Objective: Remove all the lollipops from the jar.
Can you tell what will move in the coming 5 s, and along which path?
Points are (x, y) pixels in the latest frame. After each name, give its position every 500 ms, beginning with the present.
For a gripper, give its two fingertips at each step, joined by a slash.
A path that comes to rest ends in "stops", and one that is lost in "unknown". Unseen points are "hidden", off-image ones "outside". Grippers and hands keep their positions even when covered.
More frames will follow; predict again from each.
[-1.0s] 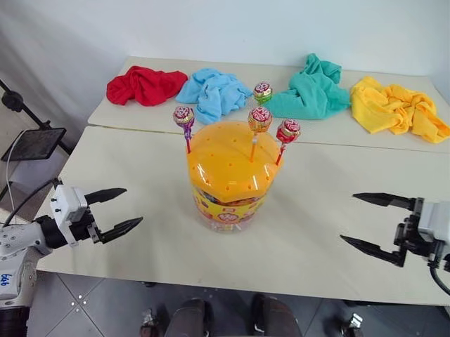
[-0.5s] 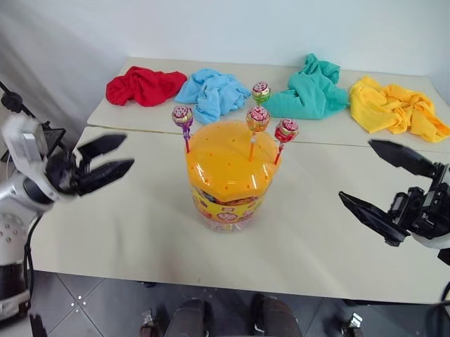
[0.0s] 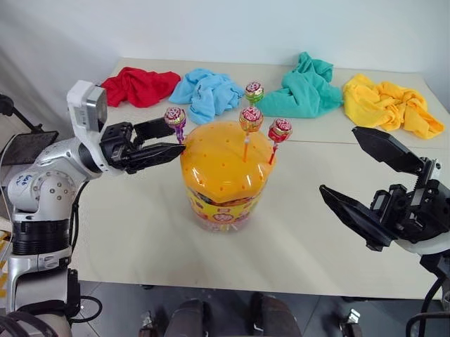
purple lollipop: (176, 125) (158, 74) (108, 204) (112, 218) (112, 219) (111, 217) hidden (107, 221) (109, 220) (107, 221) (105, 223)
red lollipop: (278, 136) (285, 136) (284, 138) (272, 136) (276, 137) (302, 156) (370, 204) (347, 229) (352, 226) (349, 227) (347, 227)
orange lollipop: (250, 127) (255, 127) (255, 130) (244, 128) (245, 128) (243, 128) (241, 128) (233, 129) (239, 130) (283, 158) (328, 186)
green lollipop: (253, 100) (257, 99) (257, 100) (246, 98) (248, 99) (246, 98) (243, 98) (238, 99) (243, 99) (240, 99) (237, 99)
left gripper: (176, 119)/(186, 147) (167, 85)/(172, 91) (110, 206)/(113, 209) (110, 196)/(120, 209) (131, 127)/(130, 154) (153, 144)/(149, 175) (167, 173)/(162, 211) (150, 153)/(147, 188) (137, 143)/(136, 169) (150, 146)/(149, 178) (164, 150)/(161, 187)
right gripper: (352, 128)/(320, 186) (342, 139)/(313, 194) (295, 210)/(299, 272) (302, 170)/(296, 219) (275, 131)/(267, 165) (290, 161)/(288, 170) (366, 204)/(364, 209) (338, 170)/(331, 193) (250, 127)/(245, 161) (291, 156)/(286, 183) (333, 186)/(327, 204)

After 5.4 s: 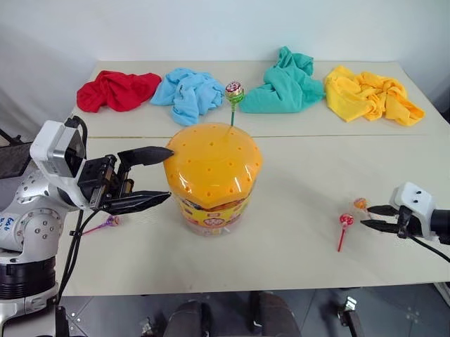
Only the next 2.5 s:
orange lollipop: (364, 209) (353, 211) (354, 211) (357, 214) (354, 212) (350, 209)
green lollipop: (234, 98) (237, 94) (242, 89) (277, 49) (323, 122) (369, 195)
left gripper: (174, 152)/(171, 194) (160, 138)/(160, 176) (151, 129)/(153, 161) (148, 124)/(151, 156) (146, 134)/(150, 164) (144, 143)/(148, 173)
right gripper: (366, 209)/(360, 221) (324, 163)/(317, 177) (278, 122)/(272, 131) (269, 53)/(264, 58) (309, 99)/(301, 115) (349, 145)/(337, 172)

